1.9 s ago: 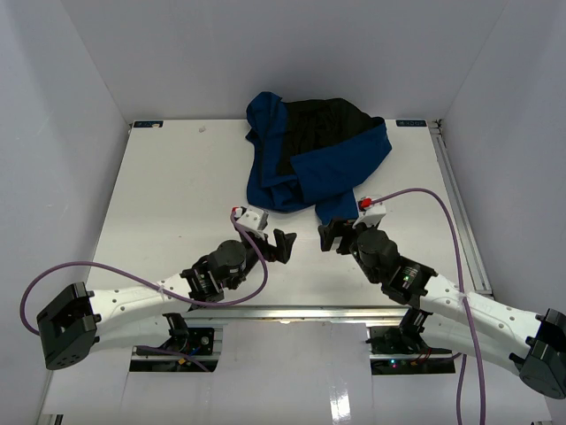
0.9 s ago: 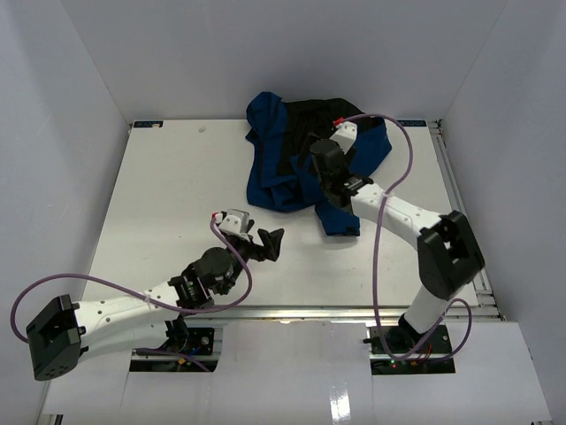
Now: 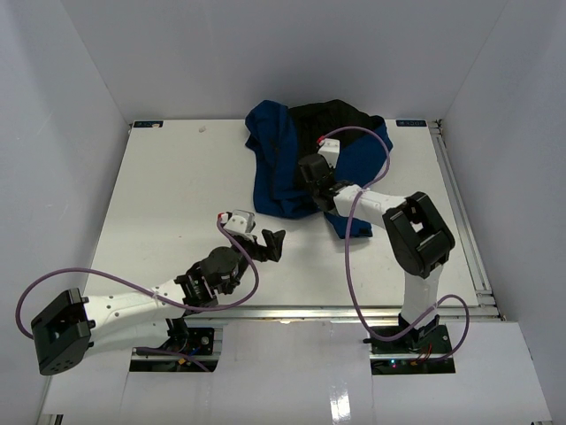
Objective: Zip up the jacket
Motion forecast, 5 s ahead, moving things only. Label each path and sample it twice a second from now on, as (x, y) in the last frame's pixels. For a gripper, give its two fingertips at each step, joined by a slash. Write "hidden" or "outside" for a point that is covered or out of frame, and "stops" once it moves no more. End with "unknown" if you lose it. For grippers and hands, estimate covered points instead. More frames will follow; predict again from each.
blue jacket with black lining: (316, 162) (316, 165) (317, 168) (317, 178) (317, 193) stops
robot's left gripper: (255, 221)/(283, 229) (256, 223)/(284, 231) (257, 223)/(285, 231) (266, 225)/(292, 236) (271, 226)/(296, 236) stops
robot's right gripper: (315, 178)/(317, 179) (328, 185)/(328, 185) (326, 187)/(326, 187) (325, 200)/(325, 200) (328, 227)/(329, 227) (327, 226)/(331, 225) (330, 224)/(331, 224) (332, 222)/(333, 222) (327, 207)/(342, 209) (335, 220)/(340, 221) (344, 218)/(344, 218)

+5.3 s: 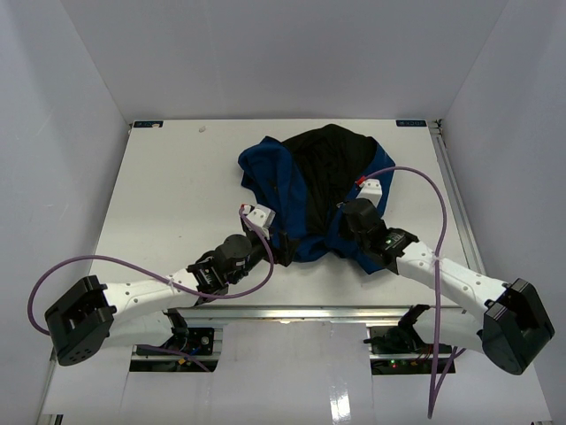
robot's left gripper: (275, 228)/(299, 239) (273, 226)/(297, 237) (272, 224)/(296, 235) (273, 225)/(297, 236) (301, 226)/(320, 241) (305, 234)/(323, 248) (276, 220)/(299, 230) (266, 221)/(290, 230) stops
robot's right gripper: (340, 222)/(348, 222) (326, 211)/(340, 215) (341, 220)/(343, 221) (349, 227)/(349, 227) (339, 232)/(339, 232) (339, 235)/(347, 233) (339, 217)/(360, 221) (338, 222)/(356, 227) (342, 224)/(358, 228) (348, 227)/(352, 228) (351, 230)/(351, 230)

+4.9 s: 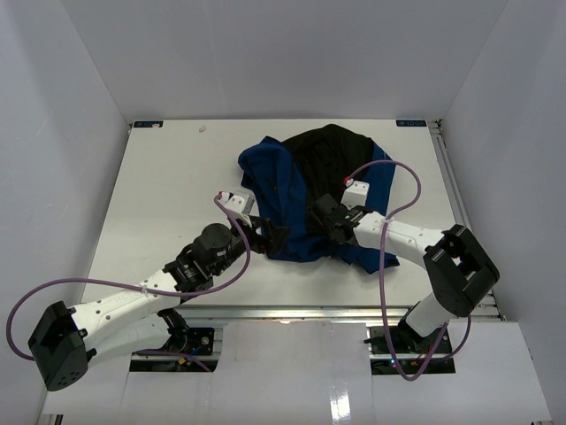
blue jacket with black lining: (317, 195) (318, 196) (318, 201) (318, 205) stops
robot's left gripper: (265, 218)/(289, 228) (284, 229)/(304, 242) (307, 239)/(322, 252) (326, 245)/(336, 257) (337, 259)/(337, 259) (339, 257)/(339, 257) (339, 255)/(339, 255) (338, 251)/(338, 251) (340, 250)/(340, 250) (341, 248)/(341, 248) (334, 236)/(343, 245)
robot's right gripper: (350, 229)/(350, 229) (349, 226)/(349, 226) (343, 232)/(343, 232) (340, 239)/(340, 239) (334, 243)/(343, 239) (330, 249)/(347, 245) (331, 257)/(345, 254) (334, 259)/(340, 258) (332, 264)/(338, 262) (332, 259)/(338, 257) (336, 254)/(336, 254)

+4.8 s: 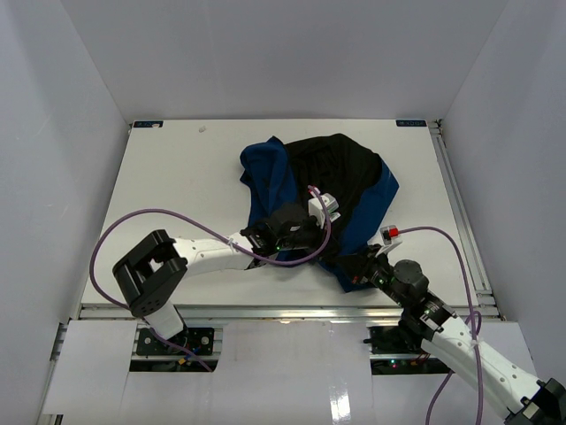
robot's left gripper: (341, 247)/(341, 247) (325, 219)/(336, 232) (324, 242)/(330, 249) (326, 260)/(328, 264) (327, 260)/(327, 260) (331, 258)/(331, 258) (322, 260)/(330, 272) (259, 215)/(279, 220) (235, 228)/(249, 227) (271, 237)/(281, 241) (288, 239)/(297, 245)
robot's right gripper: (335, 258)/(335, 258) (336, 251)/(336, 251) (335, 251)/(335, 251) (336, 249)/(336, 249) (336, 245)/(336, 245) (338, 240)/(338, 240) (339, 237)/(339, 237) (339, 241)/(339, 241) (339, 245)/(339, 245) stops

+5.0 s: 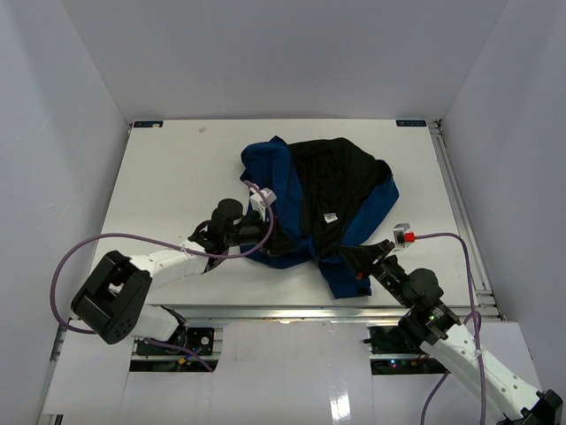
blue jacket with black lining: (317, 208) (317, 208) (317, 208) (317, 208) (317, 208) (317, 208) (317, 208) (317, 208) (317, 208) (317, 210) (313, 220)
robot's left gripper: (288, 239)/(297, 245) (287, 235)/(298, 242) (267, 231)/(281, 239) (253, 230)/(266, 233) (253, 238)/(263, 238) (267, 241)/(275, 243) (272, 238)/(280, 241) (281, 239)/(288, 242) (288, 239)/(289, 239) (292, 236)/(292, 236) (296, 247)/(296, 247)
robot's right gripper: (338, 246)/(338, 246) (338, 246)/(338, 246) (339, 246)/(339, 246) (339, 246)/(339, 246) (339, 246)/(339, 246) (339, 246)/(339, 246) (337, 246)/(337, 246) (337, 247)/(337, 247) (337, 247)/(337, 247) (327, 255)/(327, 255) (315, 261)/(315, 261)

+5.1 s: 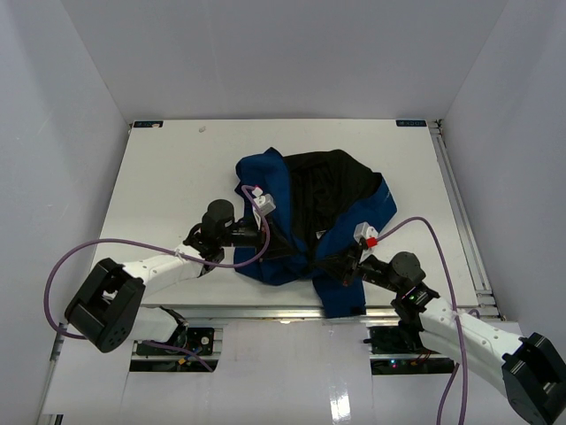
blue jacket with black lining: (312, 222) (310, 228) (310, 229) (309, 231) (309, 231) (309, 232) (309, 233) stops
robot's left gripper: (297, 251)/(297, 251) (297, 255)/(297, 255) (297, 257)/(297, 257) (297, 259)/(297, 259) (297, 260)/(297, 260) (297, 262)/(297, 262) (297, 262)/(297, 262) (297, 263)/(297, 263) (297, 263)/(297, 263) (295, 266)/(295, 266) (295, 267)/(295, 267)
robot's right gripper: (313, 260)/(313, 260) (307, 259)/(307, 259) (306, 262)/(306, 262) (305, 263)/(305, 263) (305, 262)/(305, 262) (304, 261)/(304, 261) (304, 262)/(304, 262) (304, 265)/(304, 265) stops

